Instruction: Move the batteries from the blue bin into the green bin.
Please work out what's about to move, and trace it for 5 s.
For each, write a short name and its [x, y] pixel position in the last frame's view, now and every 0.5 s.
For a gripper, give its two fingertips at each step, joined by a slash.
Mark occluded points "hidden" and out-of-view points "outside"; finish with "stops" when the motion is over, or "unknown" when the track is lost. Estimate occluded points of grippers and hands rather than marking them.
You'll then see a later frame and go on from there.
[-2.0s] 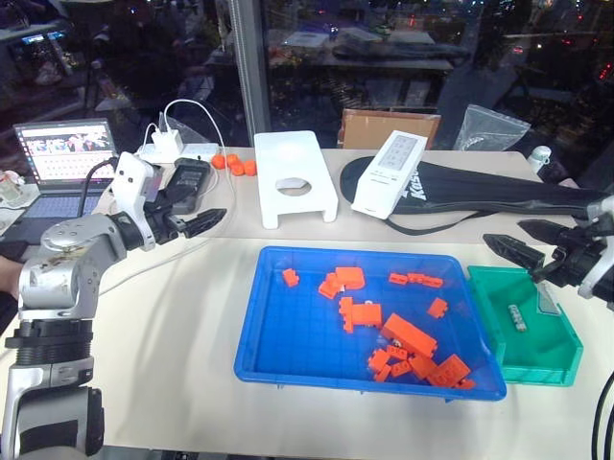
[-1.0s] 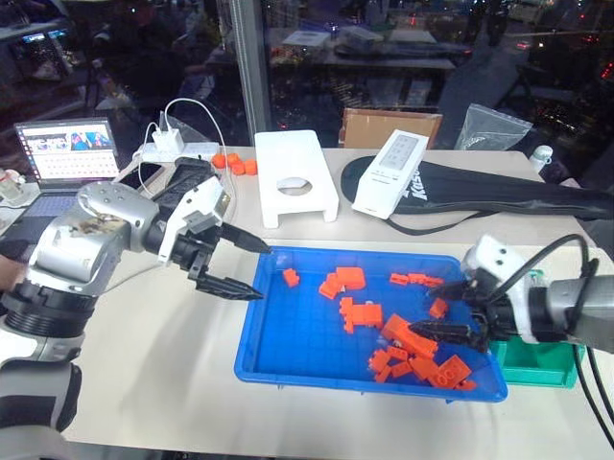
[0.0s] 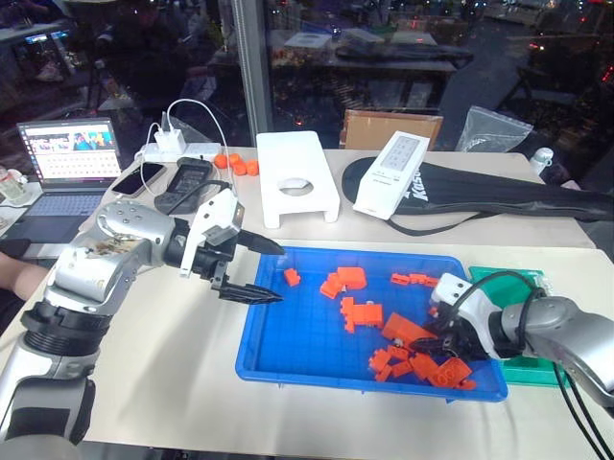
gray battery: [400, 338] [386, 326] [384, 323] [384, 323] [386, 321] [440, 291] [542, 301] [515, 332] hidden hidden hidden
long orange brick: [410, 333] [422, 293] [424, 288] hidden [424, 288] [424, 288] [424, 288] [424, 288] hidden hidden hidden
left gripper: [285, 253]/[283, 299] [288, 254]/[286, 299] [289, 254]/[288, 300] [291, 250]/[290, 296] [289, 248]/[289, 294] [296, 250]/[297, 295] [303, 251]/[304, 294] [297, 256]/[298, 301] [295, 258]/[295, 303] stops
right gripper: [425, 324]/[409, 345] [435, 287]/[420, 305] [431, 268]/[412, 299] [394, 298]/[379, 332] [388, 308]/[374, 335] [439, 279]/[424, 304] [541, 281]/[519, 306] [511, 278]/[484, 307] [428, 286]/[411, 311] [358, 300]/[353, 310] [367, 283]/[364, 290]

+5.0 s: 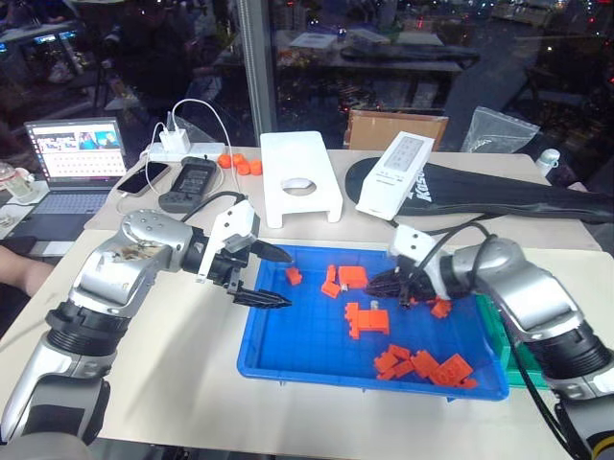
gray battery: [372, 310] [372, 310] [372, 310] [372, 310] [372, 310] [373, 310] [374, 310] [464, 262] [511, 282] hidden hidden
T-shaped orange brick piece: [366, 321] [365, 321] [390, 302] [415, 284] [425, 278] hidden [425, 283] stops
left gripper: [293, 260]/[292, 304] [292, 262]/[291, 306] [291, 261]/[290, 305] [291, 261]/[290, 305] [291, 261]/[290, 305] [290, 262]/[289, 306] [290, 262]/[288, 306] [293, 260]/[292, 305] [297, 260]/[295, 305] [294, 255]/[294, 299] [287, 244]/[291, 288]
right gripper: [367, 283]/[364, 290] [376, 307]/[374, 334] [403, 289]/[397, 314] [430, 271]/[420, 293] [428, 263]/[412, 298] [376, 287]/[369, 322] [372, 295]/[367, 324] [466, 250]/[448, 275] [515, 271]/[494, 294] [481, 272]/[458, 300] [400, 264]/[386, 296]

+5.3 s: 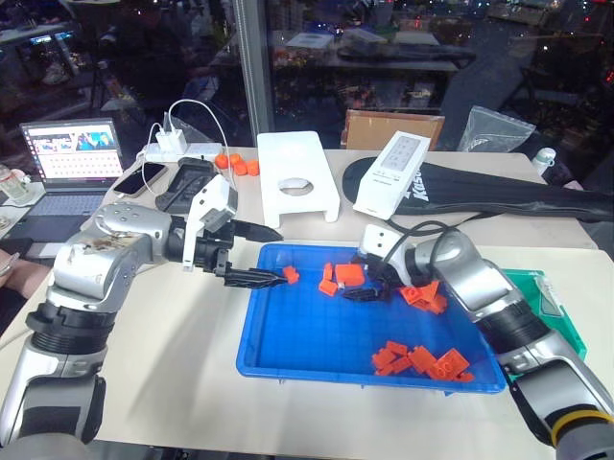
gray battery: [341, 279] [341, 279] [341, 279] [341, 279] [341, 279] [342, 275] [342, 274] [352, 265] [500, 257] [500, 306] [497, 317]
rounded orange brick: [350, 275] [350, 280] [366, 292] [373, 319] [367, 328] [363, 320] stops
small narrow orange brick: [329, 273] [329, 273] [329, 273] [329, 273] [329, 273] [328, 268] [317, 264] [306, 263] stops
left gripper: [283, 238]/[289, 281] [286, 242]/[292, 285] [287, 247]/[292, 289] [288, 252]/[292, 294] [285, 256]/[288, 297] [281, 258]/[284, 300] [282, 260]/[284, 301] [285, 260]/[287, 302] [306, 256]/[306, 298] [326, 234]/[329, 275] [316, 221]/[323, 261]
right gripper: [351, 260]/[342, 294] [350, 266]/[342, 293] [368, 280]/[361, 303] [382, 302]/[377, 334] [365, 283]/[354, 315] [345, 263]/[334, 288] [342, 268]/[340, 284] [365, 264]/[359, 275] [522, 246]/[505, 271] [519, 291]/[506, 319] [547, 259]/[514, 286]

